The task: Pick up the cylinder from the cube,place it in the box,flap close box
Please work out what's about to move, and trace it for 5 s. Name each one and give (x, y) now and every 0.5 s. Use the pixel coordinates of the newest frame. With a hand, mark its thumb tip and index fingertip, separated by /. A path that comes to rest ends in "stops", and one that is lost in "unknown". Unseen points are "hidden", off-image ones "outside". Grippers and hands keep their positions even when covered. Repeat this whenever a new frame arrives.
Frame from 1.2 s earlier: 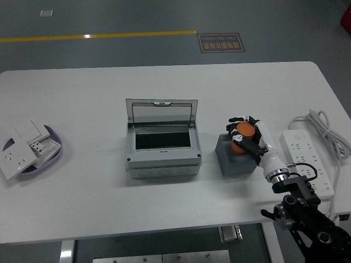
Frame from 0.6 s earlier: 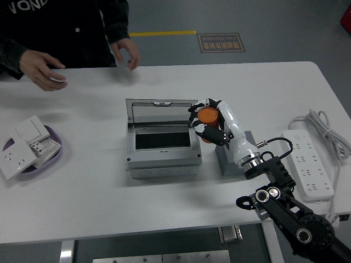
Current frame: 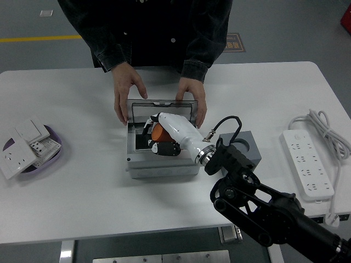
orange cylinder: (164, 134) (164, 138) (163, 139) (160, 140) (157, 143) (160, 146) stops
transparent hinged box lid: (162, 113) (161, 111) (162, 111) (162, 111) (162, 111) (162, 112) (162, 112) (162, 114) (163, 130) (163, 139) (163, 139)
black and white robot hand: (149, 142)/(144, 133) (150, 147)/(142, 134) (148, 148)/(138, 131) (144, 150)/(137, 131) (137, 152)/(134, 130) (137, 130)/(138, 104) (152, 103)/(154, 79) (159, 119)/(158, 97) (164, 140)/(163, 119) (183, 128)/(184, 111) (246, 96)/(247, 90)
human hand on the left: (145, 98)/(127, 122) (145, 98)/(127, 122) (145, 98)/(127, 122) (145, 98)/(127, 122) (145, 98)/(128, 122) (145, 99)/(128, 123) (145, 99)/(128, 123) (144, 100)/(128, 123) (136, 96)/(123, 119) (36, 46)/(32, 64) outside
human hand on the right: (178, 101)/(197, 125) (178, 98)/(197, 122) (178, 97)/(196, 121) (178, 98)/(196, 122) (178, 98)/(196, 122) (178, 99)/(196, 123) (179, 99)/(197, 123) (180, 100)/(198, 123) (181, 104)/(201, 120) (92, 74)/(101, 82) outside

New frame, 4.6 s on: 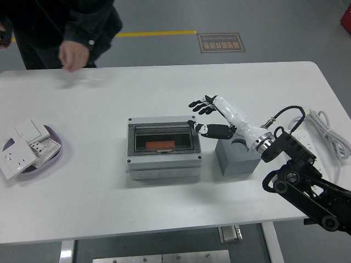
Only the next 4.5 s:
black and white robot hand: (188, 122)/(189, 106) (260, 89)/(262, 85) (293, 79)/(291, 83) (306, 75)/(305, 80) (308, 75)/(308, 78) (310, 73)/(310, 76) (312, 72)/(311, 75) (314, 72)/(313, 75) (316, 73)/(316, 76) (318, 73)/(317, 77)

